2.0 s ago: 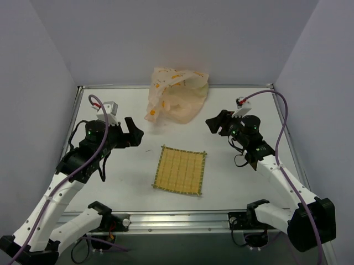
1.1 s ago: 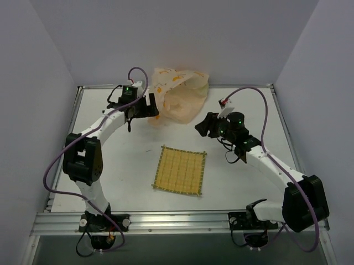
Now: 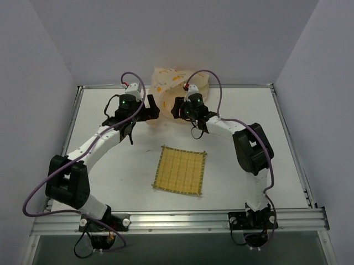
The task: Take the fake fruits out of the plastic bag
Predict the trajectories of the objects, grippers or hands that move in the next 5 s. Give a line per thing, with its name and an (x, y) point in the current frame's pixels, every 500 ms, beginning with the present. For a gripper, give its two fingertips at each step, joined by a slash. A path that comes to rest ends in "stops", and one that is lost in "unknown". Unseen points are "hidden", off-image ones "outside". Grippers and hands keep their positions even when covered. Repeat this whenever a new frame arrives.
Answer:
translucent plastic bag with banana print: (178, 96) (178, 97) (175, 101) (173, 107) (173, 108) (174, 108) (174, 108) (175, 109) (177, 110) (185, 114) (191, 114)
robot's left gripper: (143, 110)/(158, 108) (153, 111)/(155, 111) (149, 120)/(149, 120) (160, 123)/(160, 123) (151, 128)/(164, 128) (150, 143)/(165, 143) (160, 142)/(164, 142) (159, 133)/(159, 133) (163, 135)/(163, 135) (177, 140)/(177, 140) (191, 140)/(191, 140)
robot's right gripper: (171, 111)/(179, 110) (167, 114)/(168, 114) (178, 116)/(178, 116) (188, 124)/(190, 123) (179, 127)/(188, 124) (179, 130)/(186, 127) (177, 127)/(185, 124) (185, 125)/(185, 125) (212, 93)/(212, 93) (227, 104)/(227, 104) (235, 103)/(242, 105)

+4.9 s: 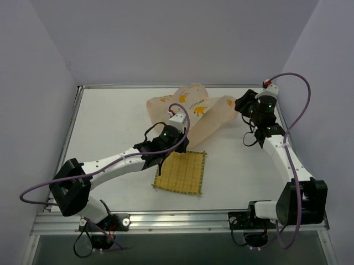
translucent plastic bag with banana print: (191, 114) (192, 115) (193, 114) (192, 114) (186, 113) (182, 112) stops
green fake pear: hidden hidden hidden hidden hidden hidden (191, 110) (182, 137) (176, 166) (181, 167) (185, 167)
robot's left gripper: (190, 141)/(190, 141) (195, 135)/(195, 135) (196, 136)/(196, 136) (187, 139)/(187, 139) (188, 140)/(188, 140) (186, 138)/(186, 138) (179, 122)/(179, 122) (173, 117)/(173, 117) (169, 121)/(169, 121) (167, 123)/(167, 123) (163, 130)/(163, 130)
robot's right gripper: (236, 101)/(243, 104) (208, 124)/(208, 124) (201, 116)/(202, 116) (197, 107)/(208, 111) (187, 102)/(201, 107) (186, 106)/(197, 108) (181, 110)/(191, 111) (172, 139)/(182, 136) (167, 170)/(179, 164) (174, 143)/(175, 142) (171, 123)/(173, 123)

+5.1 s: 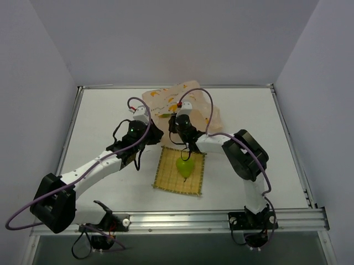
translucent plastic bag with banana print: (182, 112) (176, 111) (172, 110) (175, 111) (175, 110) (175, 110) (175, 110) (176, 111) (176, 111) (174, 111) (170, 113)
green fake pear: (185, 167) (182, 167) (185, 166) (182, 167) (185, 166) hidden (196, 171) (185, 169) (181, 167) stops
round green fake fruit: (165, 113) hidden hidden (171, 118) (169, 143) (166, 171) (168, 179) stops
robot's left gripper: (163, 131)/(163, 131) (160, 137)/(160, 137) (160, 137)/(160, 137) (160, 125)/(160, 125) (161, 122)/(161, 122) (160, 125)/(160, 125) (159, 126)/(159, 126) (158, 127)/(158, 127) (161, 129)/(161, 129) (170, 135)/(170, 135) (183, 140)/(183, 140)
robot's right gripper: (170, 121)/(172, 120) (156, 106)/(171, 106) (156, 111)/(166, 110) (160, 116)/(170, 114) (155, 148)/(165, 143) (159, 175)/(169, 167) (154, 172)/(168, 162) (171, 130)/(172, 130) (173, 113)/(174, 113) (165, 105)/(174, 111) (163, 98)/(172, 106)

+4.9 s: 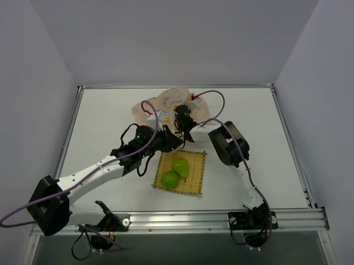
robot's left gripper: (182, 141)/(182, 141) (165, 133)/(177, 133) (129, 93)/(141, 89) (130, 94)/(141, 89) (144, 106)/(148, 102) (148, 95)/(148, 95) (155, 88)/(155, 88) (153, 83)/(153, 83) (153, 87)/(153, 87) (152, 85)/(152, 85) (150, 83)/(150, 83)
robot's right gripper: (164, 98)/(173, 106) (163, 108)/(166, 110) (170, 111)/(172, 112) (167, 111)/(170, 112) (167, 114)/(170, 116) (167, 116)/(175, 119) (174, 110)/(185, 115) (176, 111)/(189, 117) (175, 104)/(188, 112) (179, 107)/(186, 111) (181, 113)/(190, 114)

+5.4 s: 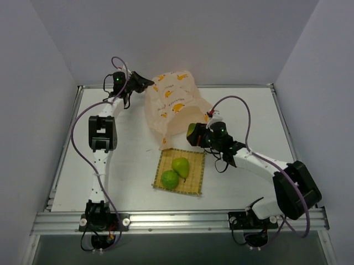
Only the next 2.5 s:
green and orange fake mango: (195, 134) (197, 151) (199, 162) (198, 164) (195, 166) (195, 166)
robot's left gripper: (151, 81)/(151, 81) (150, 81)/(155, 74) (135, 69)/(144, 63) (136, 98)/(151, 94) (124, 121)/(141, 123) (102, 138)/(121, 142)
robot's right gripper: (188, 138)/(196, 138) (194, 163)/(202, 162) (195, 167)/(203, 166) (191, 167)/(201, 167) (192, 162)/(207, 161) (247, 127)/(264, 135)

